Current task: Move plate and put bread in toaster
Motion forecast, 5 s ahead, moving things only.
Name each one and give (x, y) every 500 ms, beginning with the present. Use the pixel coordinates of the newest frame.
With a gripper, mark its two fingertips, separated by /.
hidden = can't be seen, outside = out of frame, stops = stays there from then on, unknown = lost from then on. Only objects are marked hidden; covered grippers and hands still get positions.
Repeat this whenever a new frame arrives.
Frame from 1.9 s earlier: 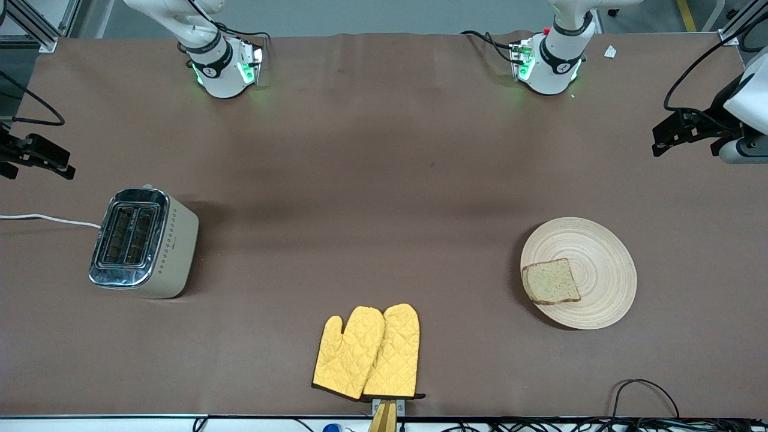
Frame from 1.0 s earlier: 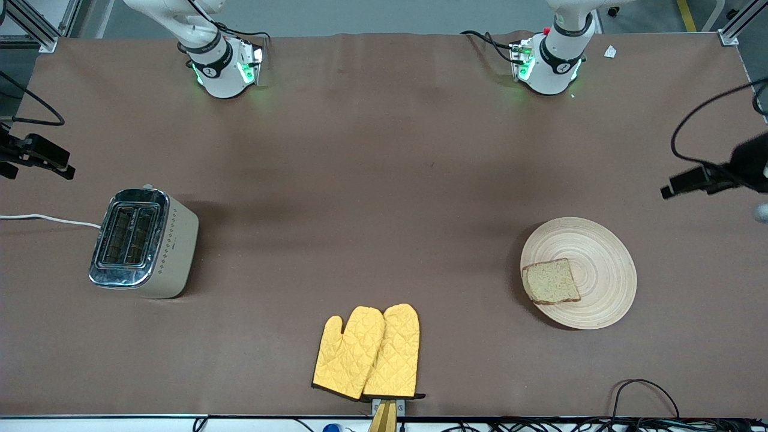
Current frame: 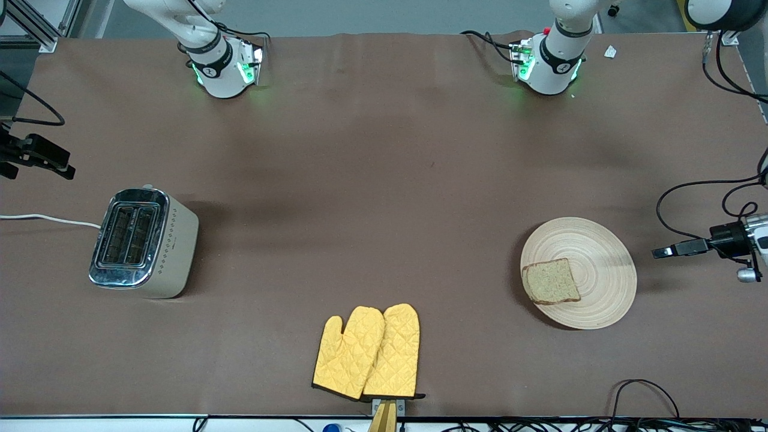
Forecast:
round wooden plate: (578, 272) (578, 272) (578, 272) (578, 272) (578, 273) (571, 278) (525, 284) (443, 260) (393, 240) (364, 226) (359, 226)
slice of bread: (551, 282) (551, 282) (551, 282) (551, 282) (551, 282) (543, 286) (493, 288) (411, 259) (363, 239) (336, 227) (334, 226)
robot's left gripper: (655, 255)/(661, 254) (642, 260)/(646, 259) (637, 262)/(640, 260) (628, 264)/(630, 263) (623, 264)/(624, 263) (619, 267)/(619, 267) (575, 280)/(576, 281) (497, 266)/(497, 267) (442, 244)/(443, 246) (408, 228)/(409, 229) (408, 232)/(415, 237)
robot's right gripper: (18, 174)/(71, 175) (19, 175)/(72, 175) (20, 175)/(72, 175) (20, 175)/(72, 175) (20, 175)/(73, 175) (50, 187)/(97, 185) (125, 227)/(163, 229) (186, 256)/(221, 260) (228, 259)/(261, 266) (249, 250)/(279, 259) (265, 223)/(296, 230)

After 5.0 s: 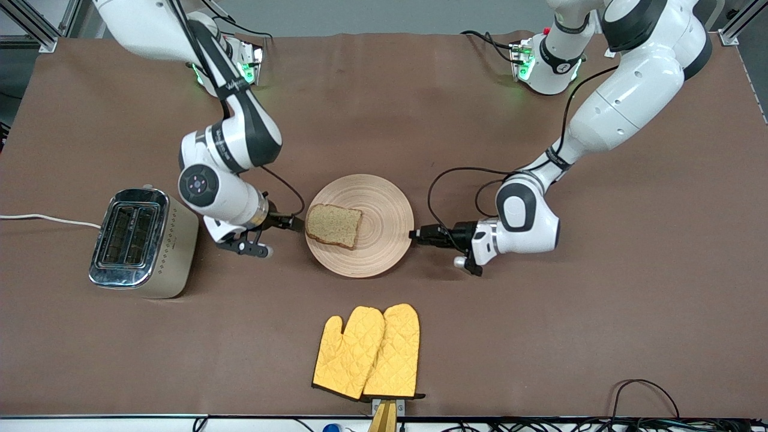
slice of bread: (334, 226) (334, 226) (334, 226) (334, 226) (334, 226) (318, 229) (268, 235) hidden (121, 203) (111, 206) (113, 211)
robot's left gripper: (409, 234)/(416, 238) (457, 283)/(470, 285) (525, 318)/(538, 314) (571, 317)/(591, 315) (603, 279)/(638, 281) (623, 229)/(668, 232) (650, 180)/(705, 179) (668, 154)/(724, 151) (654, 137)/(708, 136) (641, 134)/(693, 134) (639, 135)/(691, 135)
robot's right gripper: (265, 222)/(297, 228) (285, 211)/(315, 215) (296, 214)/(311, 217) (299, 218)/(314, 221) (308, 221)/(310, 221) (310, 222)/(311, 222) (255, 224)/(256, 224) (154, 210)/(156, 210) (109, 204)/(111, 204) (88, 211)/(90, 212) (96, 215)/(98, 215)

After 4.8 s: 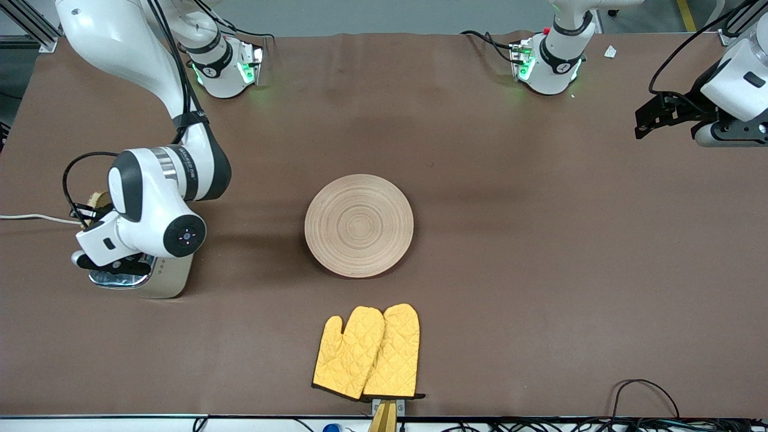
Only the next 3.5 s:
slice of bread: (110, 209) (117, 215) (125, 222) (129, 229) hidden hidden (138, 241) (138, 241)
robot's right gripper: (89, 213)/(91, 213) (110, 223)/(112, 224) (109, 233)/(111, 233) (101, 239)/(103, 240) (83, 237)/(116, 242) (83, 234)/(131, 244) (60, 203)/(110, 221) (53, 169)/(95, 183)

